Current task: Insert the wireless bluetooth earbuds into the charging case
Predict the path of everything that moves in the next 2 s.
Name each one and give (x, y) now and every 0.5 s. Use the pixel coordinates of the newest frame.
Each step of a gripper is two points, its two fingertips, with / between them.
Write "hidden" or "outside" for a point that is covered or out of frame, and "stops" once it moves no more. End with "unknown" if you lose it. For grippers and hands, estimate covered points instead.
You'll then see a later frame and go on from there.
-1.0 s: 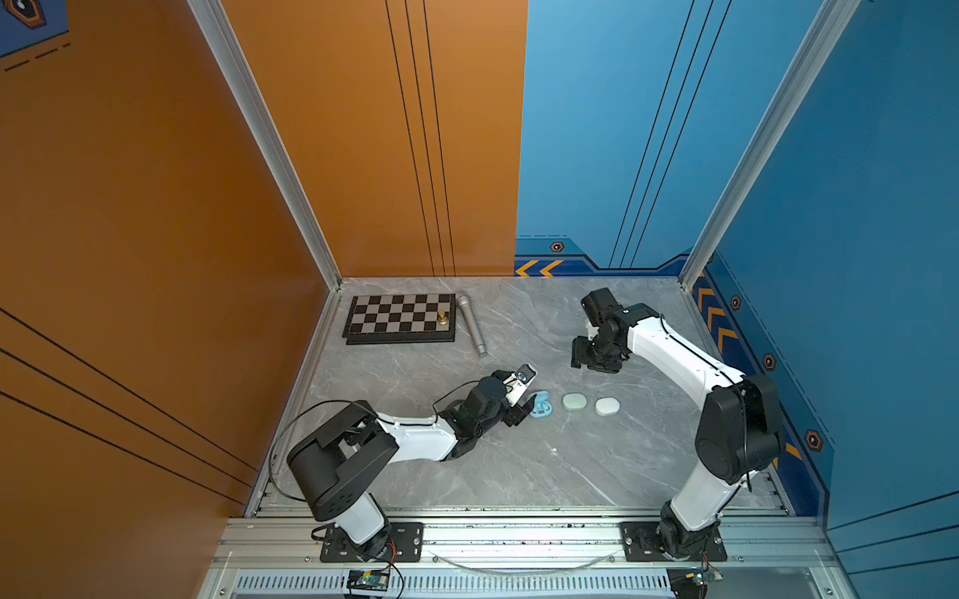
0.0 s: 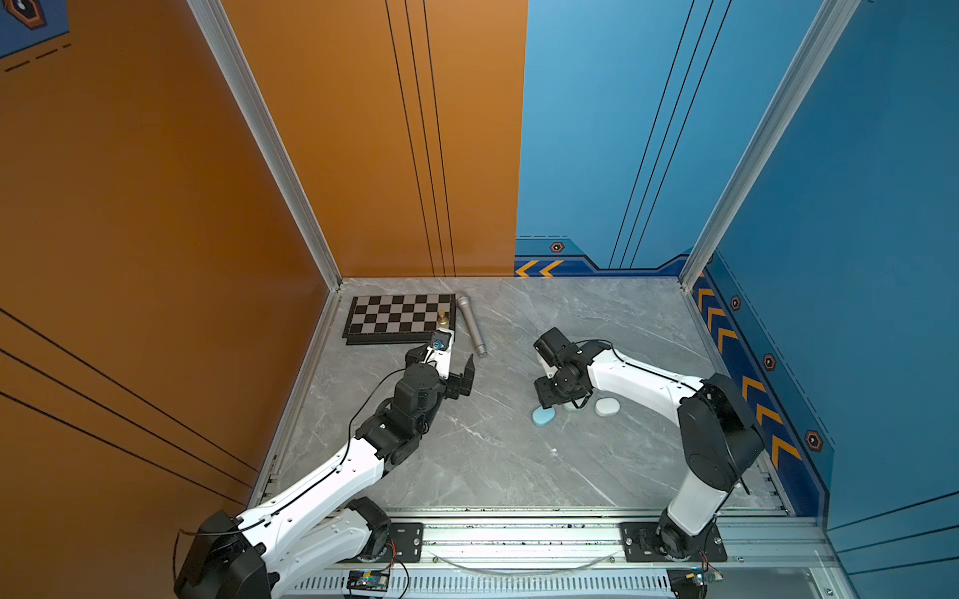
robot's left gripper: (431, 345)/(471, 356) (361, 364)/(401, 357) (366, 376)/(403, 371) (378, 364)/(413, 364) (377, 359)/(413, 358)
robot's right gripper: (541, 400)/(562, 394) (601, 349)/(621, 351) (630, 382)/(653, 383) (618, 357)/(653, 359) (620, 355)/(655, 357)

